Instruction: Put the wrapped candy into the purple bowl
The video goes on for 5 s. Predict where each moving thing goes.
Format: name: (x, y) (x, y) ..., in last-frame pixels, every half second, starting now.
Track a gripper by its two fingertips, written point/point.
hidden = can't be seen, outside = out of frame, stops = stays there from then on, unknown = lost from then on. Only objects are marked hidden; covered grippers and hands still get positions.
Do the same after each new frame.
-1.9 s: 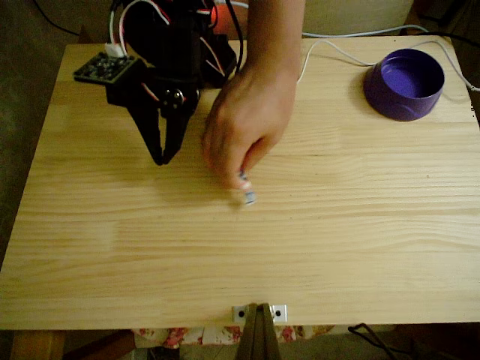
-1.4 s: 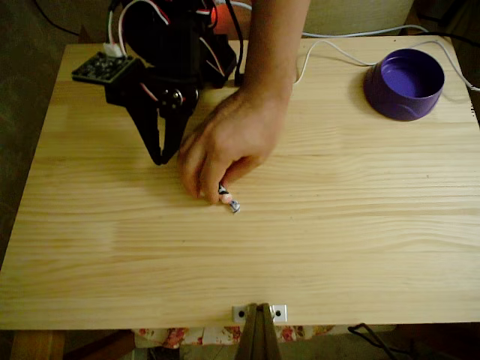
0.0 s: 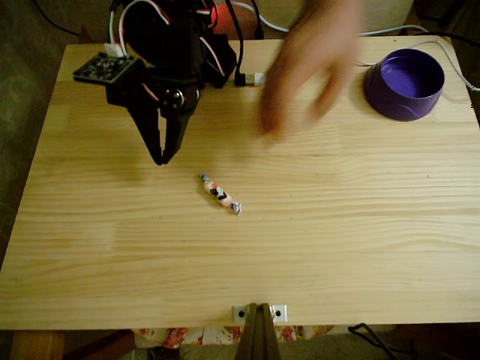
gripper: (163, 165)/(165, 165) (163, 165)/(165, 165) (171, 166)/(173, 166) (170, 166)/(172, 166) (156, 175)/(158, 175) (174, 185)/(185, 181) (210, 187)/(223, 176) (207, 194)/(222, 180) (208, 200)/(224, 185) stops

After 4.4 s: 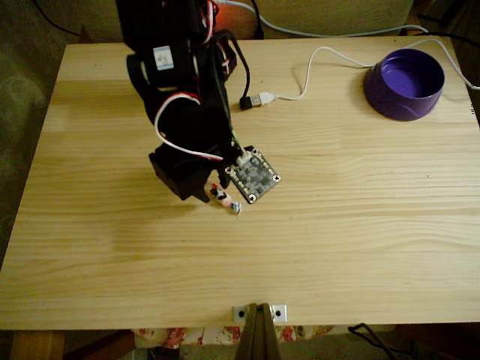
wrapped candy: (220, 193) (220, 193) (219, 194) (219, 194) (217, 195) (214, 195) (248, 167) (336, 96) (413, 39) (440, 41) (457, 34)
gripper: (209, 201)/(224, 187) (210, 200)/(228, 184) (210, 198)/(220, 189) (211, 198)/(219, 190) (210, 198)/(219, 191) (206, 200)/(215, 194) (205, 193)/(215, 188) (275, 151)/(287, 143) (403, 52)/(408, 40) (436, 62)/(437, 52) (457, 44)/(456, 34)

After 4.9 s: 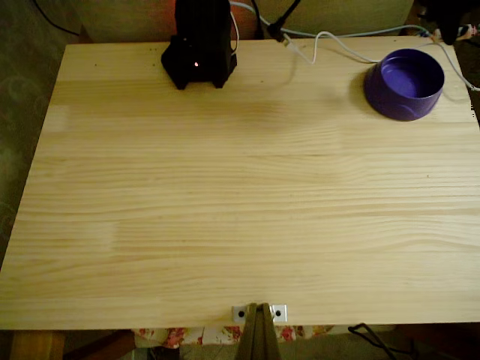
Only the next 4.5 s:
wrapped candy: (456, 33) (460, 39) (447, 49) (408, 78) stops
gripper: (452, 45)/(451, 34) (461, 50)/(460, 40) (452, 52)/(451, 37) (450, 52)/(449, 37) (454, 56)/(453, 54) (399, 124)/(400, 123) (253, 172)/(255, 172) (166, 169)/(167, 169) (175, 171)/(176, 171) (177, 172)/(181, 172)

